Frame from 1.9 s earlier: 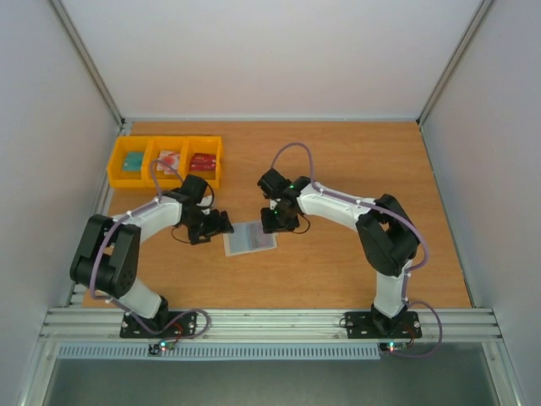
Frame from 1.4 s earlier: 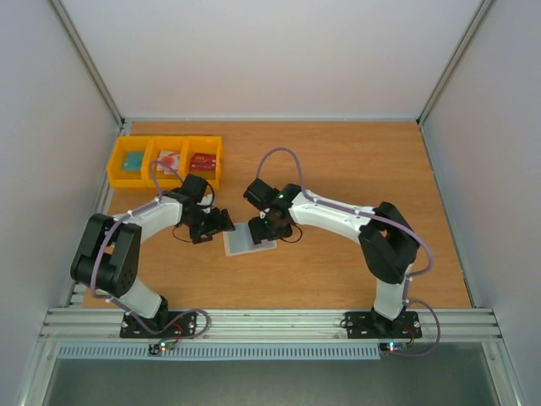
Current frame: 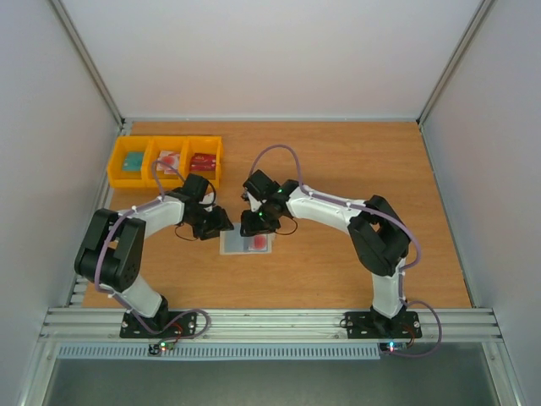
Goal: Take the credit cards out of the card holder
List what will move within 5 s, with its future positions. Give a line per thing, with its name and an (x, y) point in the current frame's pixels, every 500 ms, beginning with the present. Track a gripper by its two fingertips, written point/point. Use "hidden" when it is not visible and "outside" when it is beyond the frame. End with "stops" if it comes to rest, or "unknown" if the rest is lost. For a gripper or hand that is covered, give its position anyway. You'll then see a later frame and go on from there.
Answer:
card holder with clear sleeves: (246, 239) (247, 239) (249, 239) (260, 224) (282, 210) (281, 201) (270, 202) (260, 205) (253, 204) (253, 200) (253, 207)
white card with red circles: (258, 239) (260, 239) hidden hidden hidden hidden hidden hidden hidden (250, 215) (249, 221)
robot's left gripper: (220, 234)/(233, 228) (221, 234)/(232, 229) (222, 234)/(236, 227) (230, 226)/(248, 219) (247, 211)/(256, 225) (261, 208)/(272, 224) (247, 206)/(258, 209) (259, 216)/(259, 217) (257, 217)/(257, 218) (254, 216)/(254, 217) (255, 220)/(256, 221)
robot's right gripper: (243, 236)/(252, 230) (247, 234)/(252, 231) (250, 232)/(251, 232) (271, 217)/(272, 216) (295, 206)/(295, 206) (291, 201)/(291, 201) (274, 196)/(275, 196) (263, 211)/(268, 201) (256, 216)/(262, 196) (262, 209)/(268, 192) (255, 220)/(256, 209)

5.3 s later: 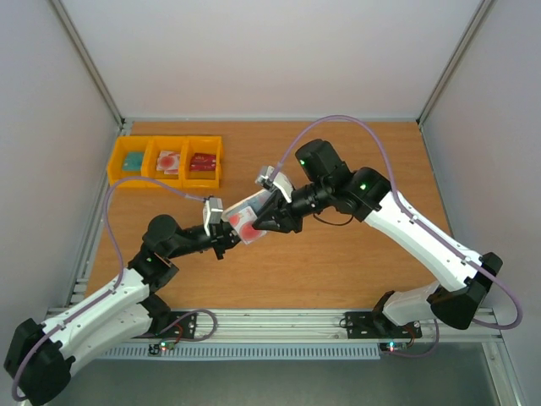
white card with red circles: (247, 225) (249, 226) (266, 217) (263, 216) (264, 215) (267, 210) (263, 219) (263, 222) (261, 222) (266, 220) (288, 211)
robot's left gripper: (256, 222)/(256, 223) (256, 223)/(256, 224) (256, 225)/(256, 226) (256, 225)/(257, 226) (256, 223)/(258, 228) (255, 215)/(260, 241) (256, 216)/(260, 233) (258, 225)/(258, 226) (257, 225)/(258, 225) (257, 223)/(258, 229) (256, 222)/(256, 223)
robot's right gripper: (255, 227)/(255, 217) (250, 224)/(250, 223) (272, 212)/(272, 210) (268, 214)/(268, 214) (270, 212)/(270, 212) (278, 205)/(278, 204) (269, 219)/(269, 218) (273, 218)/(273, 214) (267, 214)/(267, 210) (269, 213)/(269, 212) (290, 203)/(290, 203)

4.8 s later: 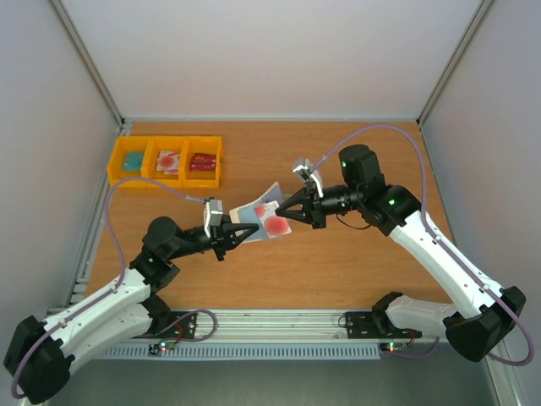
card holder with clear sleeves: (257, 215) (253, 217) (265, 224) (267, 229) stops
white card with red circles: (273, 220) (312, 196) (307, 202) (300, 207) (283, 215) (267, 242) (262, 228) (258, 211) (256, 215) (253, 218) (230, 203)
robot's left gripper: (257, 224)/(257, 225) (252, 220)/(252, 221) (279, 225)/(280, 225) (243, 228)/(258, 220) (230, 208)/(241, 216) (249, 244)/(245, 265) (249, 241)/(248, 257) (252, 233)/(254, 247) (250, 228)/(251, 225) (251, 221)/(251, 221) (227, 182)/(227, 182)
robot's right gripper: (277, 210)/(277, 210) (317, 189)/(317, 189) (317, 195)/(318, 195) (304, 199)/(304, 198) (286, 205)/(286, 205) (263, 235)/(263, 235) (266, 236)/(266, 235) (262, 198)/(262, 197) (257, 204)/(258, 204) (255, 209)/(255, 209) (280, 195)/(299, 178)

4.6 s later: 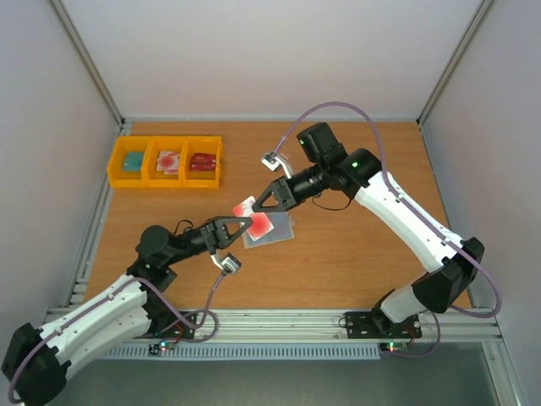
white card with red circles: (253, 218) (221, 198) (190, 177) (169, 163) stops
robot's left gripper: (251, 220)/(251, 220) (196, 170)/(196, 170) (164, 161)/(164, 161) (168, 147)/(168, 147) (165, 154)/(165, 154) (166, 147)/(165, 162) (164, 137)/(164, 164) (176, 134)/(180, 163) (234, 209)/(241, 235) (228, 217)/(245, 231) (233, 220)/(250, 236)
robot's right gripper: (255, 210)/(256, 206) (287, 193)/(308, 176) (291, 193)/(313, 174) (290, 178)/(313, 161) (290, 176)/(313, 160) (289, 177)/(312, 161) (294, 192)/(318, 177) (292, 207)/(314, 193) (284, 229)/(299, 218) (283, 222)/(284, 222) (277, 215)/(277, 215)

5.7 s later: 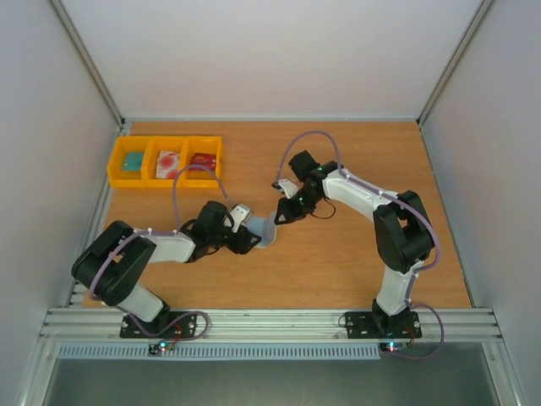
card holder with clear sleeves: (261, 230) (259, 229) (259, 228) (262, 228) (261, 228) (258, 228) (260, 229) (264, 210) (262, 200) (258, 195) (258, 194)
white card with red circles: hidden hidden hidden hidden (271, 226) (270, 227) (270, 227) (276, 208) (274, 200) (269, 195) (269, 196)
robot's left gripper: (247, 230)/(260, 239) (247, 227)/(260, 236) (247, 227)/(260, 236) (246, 229)/(259, 238) (244, 232)/(262, 245) (228, 231)/(249, 237) (234, 226)/(250, 231) (233, 215)/(249, 223) (252, 189)/(258, 197) (260, 194)/(265, 200) (255, 191)/(260, 197)
robot's right gripper: (277, 223)/(279, 221) (266, 226)/(273, 221) (265, 226)/(277, 221) (267, 224)/(275, 221) (283, 224)/(285, 224) (278, 223)/(280, 222) (270, 227)/(276, 225) (274, 210)/(275, 209) (276, 192)/(278, 190) (269, 195)/(269, 193) (272, 198)/(272, 196)

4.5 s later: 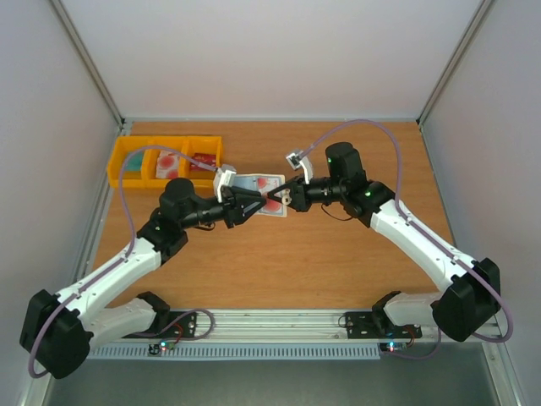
robot's right gripper: (269, 195)/(269, 193) (272, 198)/(272, 196) (268, 197)/(268, 195) (275, 196)/(275, 185) (277, 198)/(277, 196) (277, 198)/(277, 196) (280, 195)/(280, 194) (281, 197)/(281, 195) stops

